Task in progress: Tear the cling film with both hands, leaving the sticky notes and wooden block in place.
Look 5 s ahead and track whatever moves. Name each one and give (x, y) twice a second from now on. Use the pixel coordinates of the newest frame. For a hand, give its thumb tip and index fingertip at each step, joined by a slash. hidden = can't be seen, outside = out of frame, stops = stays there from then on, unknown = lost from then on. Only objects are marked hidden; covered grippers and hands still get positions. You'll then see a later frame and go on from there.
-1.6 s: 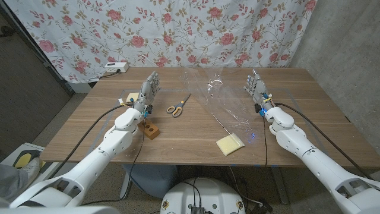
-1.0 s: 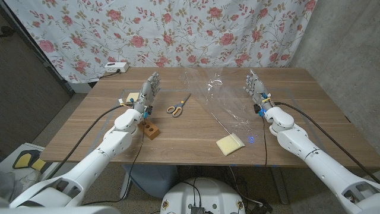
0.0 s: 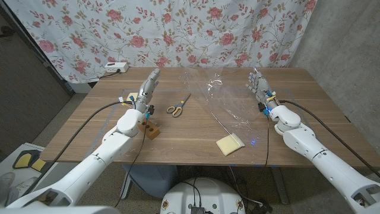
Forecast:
left robot hand: (159, 69)/(157, 71) (160, 69)/(157, 70) (162, 70)/(157, 70) (166, 72)/(157, 71) (170, 75)/(158, 72) (173, 77)/(160, 72) (175, 79)/(162, 72) (177, 82)/(164, 72) (179, 84)/(166, 72) (180, 87)/(167, 72) (180, 89)/(168, 73)

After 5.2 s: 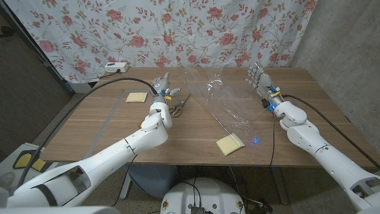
left robot hand: (179, 90)/(169, 73) (181, 92)/(172, 75) (182, 95)/(174, 75) (183, 98)/(176, 77) (184, 99)/(177, 79) (184, 100)/(177, 80) (185, 101)/(178, 82) (185, 102)/(178, 84) (185, 103)/(179, 86) stops

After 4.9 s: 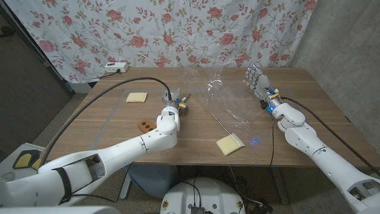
grey and yellow scissors: (179, 107) (179, 107) (180, 106) (180, 106) (179, 106) (179, 103) (180, 99) (182, 96) (184, 93) (187, 91) (190, 90)
left robot hand: (184, 103)/(179, 89) (184, 104)/(180, 89) (183, 104)/(181, 89) (183, 105)/(182, 90) (182, 105)/(181, 89) (182, 103)/(179, 85) (183, 99)/(180, 81) (185, 96)/(181, 77) (187, 93)/(183, 74) (190, 92)/(186, 72) (193, 90)/(189, 70)

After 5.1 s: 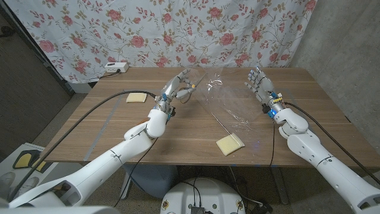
grey and yellow scissors: (191, 89) (194, 86) (197, 84) (200, 83) (202, 81) (203, 78) (204, 77) (205, 77) (207, 76) (210, 75) (211, 73)
left robot hand: (194, 89)/(190, 69) (198, 86)/(193, 67) (199, 84)/(195, 64) (201, 83)/(198, 62) (203, 80)/(199, 61) (205, 77)/(198, 59) (206, 75)/(197, 58) (206, 74)/(198, 58) (208, 73)/(201, 58) (210, 72)/(206, 57) (212, 71)/(209, 55)
right robot hand: (258, 68)/(251, 71) (257, 68)/(251, 72) (257, 69)/(251, 73) (258, 70)/(252, 73) (257, 70)/(251, 73) (254, 71)/(250, 73) (249, 71)/(245, 76) (247, 71)/(242, 77) (245, 71)/(240, 76) stops

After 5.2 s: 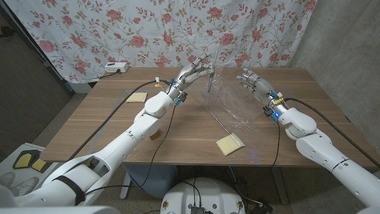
right robot hand: (245, 70)/(237, 77) (242, 70)/(235, 78) (238, 71)/(233, 78) (235, 72)/(232, 79) (231, 74)/(232, 80) (228, 77)/(232, 83) (227, 78)/(231, 83) (226, 79)/(231, 84) (225, 79)/(230, 84) stops

